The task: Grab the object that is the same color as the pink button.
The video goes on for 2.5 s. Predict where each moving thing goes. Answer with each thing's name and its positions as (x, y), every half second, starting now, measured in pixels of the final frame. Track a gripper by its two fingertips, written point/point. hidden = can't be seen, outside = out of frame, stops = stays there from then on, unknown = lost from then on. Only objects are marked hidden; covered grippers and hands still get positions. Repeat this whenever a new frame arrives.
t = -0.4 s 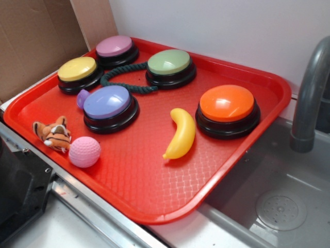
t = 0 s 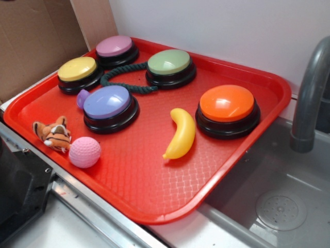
pink dimpled ball: (85, 152) (85, 152) (85, 152) (83, 151) (81, 147) (85, 85)
robot's right gripper: outside (33, 46)/(63, 58) (75, 119)/(105, 130) (88, 151)/(117, 164) (85, 137)/(106, 146) (93, 66)/(110, 70)

